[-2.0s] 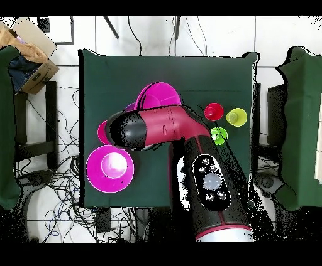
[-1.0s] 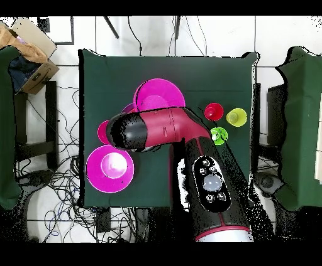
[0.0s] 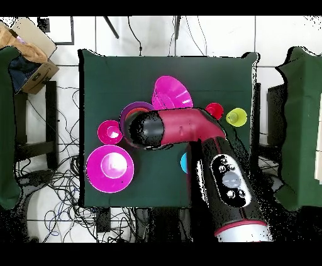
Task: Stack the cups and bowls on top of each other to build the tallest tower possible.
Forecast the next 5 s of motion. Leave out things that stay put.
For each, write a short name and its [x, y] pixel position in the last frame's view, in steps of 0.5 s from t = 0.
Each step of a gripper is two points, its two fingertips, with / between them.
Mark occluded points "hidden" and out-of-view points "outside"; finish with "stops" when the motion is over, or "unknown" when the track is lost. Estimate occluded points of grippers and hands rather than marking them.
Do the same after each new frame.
gripper: [150, 131]/[159, 126] [180, 134]/[189, 131] [180, 137]/[189, 134] [172, 133]/[181, 130] [173, 130]/[181, 126] [167, 128]/[175, 124] [161, 131]/[169, 127] [171, 140]/[179, 135] [174, 141]/[183, 136] [165, 127]/[174, 121] [150, 109]/[159, 104]

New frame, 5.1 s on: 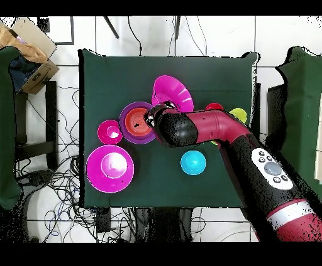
large magenta bowl: [173, 97] [172, 96] [172, 95] [172, 94] [172, 93] [173, 93] [176, 92] [182, 88] [186, 84] [184, 88] [180, 96]
gripper: [149, 109]/[158, 104] [146, 105]/[155, 100] [145, 102]/[154, 97] [147, 98]/[156, 93] [155, 93]/[164, 87] [166, 93]/[175, 87] [171, 93]/[176, 89] [173, 92]/[173, 92] [174, 95]/[174, 95] [174, 96]/[174, 96] [177, 102]/[177, 102]

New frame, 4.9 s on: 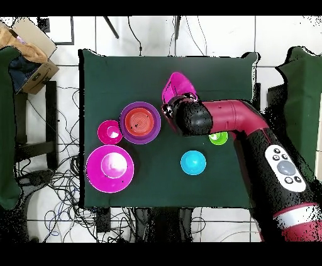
large magenta bowl: [180, 96] [182, 100] [182, 94] [169, 94] [153, 96] [153, 96] [153, 97] [154, 99] [155, 101] [155, 105] [153, 107]
gripper: [175, 99]/[175, 99] [180, 106]/[180, 106] [180, 101]/[180, 101] [161, 101]/[161, 101] [144, 105]/[144, 105] [143, 105]/[143, 105] [142, 106]/[142, 106] [144, 108]/[144, 108] [142, 110]/[142, 110] [143, 113]/[143, 113] [141, 116]/[141, 116]

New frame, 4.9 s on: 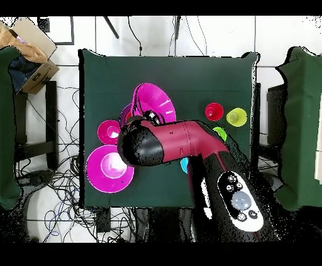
large magenta bowl: [153, 107] [151, 109] [149, 111] [151, 112] [154, 112] [154, 113] [152, 115] [151, 117] [148, 120] [140, 126] [143, 137]
gripper: [141, 116]/[141, 116] [138, 118]/[138, 118] [133, 123]/[133, 123] [135, 124]/[135, 124] [139, 123]/[139, 123] [140, 123]/[140, 123] [133, 129]/[133, 129] [130, 133]/[130, 133] [131, 134]/[131, 134] [119, 140]/[119, 140] [117, 149]/[117, 149]

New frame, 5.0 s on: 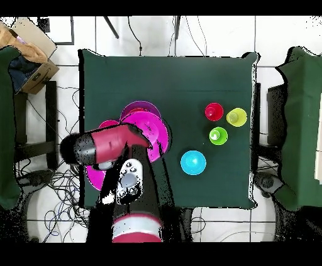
large magenta bowl: [143, 137] [160, 156] [162, 162] [157, 164] [155, 164] [156, 164] [157, 160] [158, 152] [159, 149] stops
purple bowl: [140, 122] [137, 132] hidden hidden hidden hidden hidden hidden hidden hidden hidden
gripper: [121, 151]/[121, 151] [136, 159]/[136, 159] [138, 159]/[138, 159] [134, 160]/[134, 160] [131, 160]/[131, 160] [132, 159]/[132, 159] [139, 151]/[139, 151] [146, 139]/[146, 139] [146, 137]/[146, 137] [144, 136]/[144, 136] [143, 135]/[143, 135]

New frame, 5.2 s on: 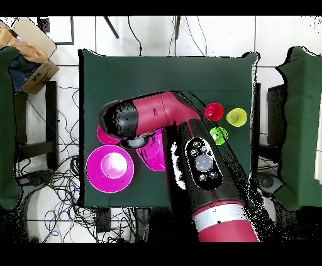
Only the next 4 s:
large magenta bowl: [157, 148] [148, 127] [124, 116] [128, 93] [131, 79] [131, 76] [130, 76] [129, 76] [126, 76]
purple bowl: hidden [151, 111] [154, 109] [154, 108] [154, 108] [154, 108] [153, 109] [150, 109] [144, 110]
orange bowl: hidden hidden [151, 109] hidden [151, 109] [151, 109] [150, 109] [147, 110] [140, 113]
gripper: [142, 134]/[142, 134] [144, 127]/[144, 127] [148, 118]/[148, 118] [151, 114]/[151, 114] [152, 101]/[165, 98] [177, 78]/[188, 76] [183, 91]/[192, 90] [166, 93]/[169, 92] [144, 81]/[144, 81]

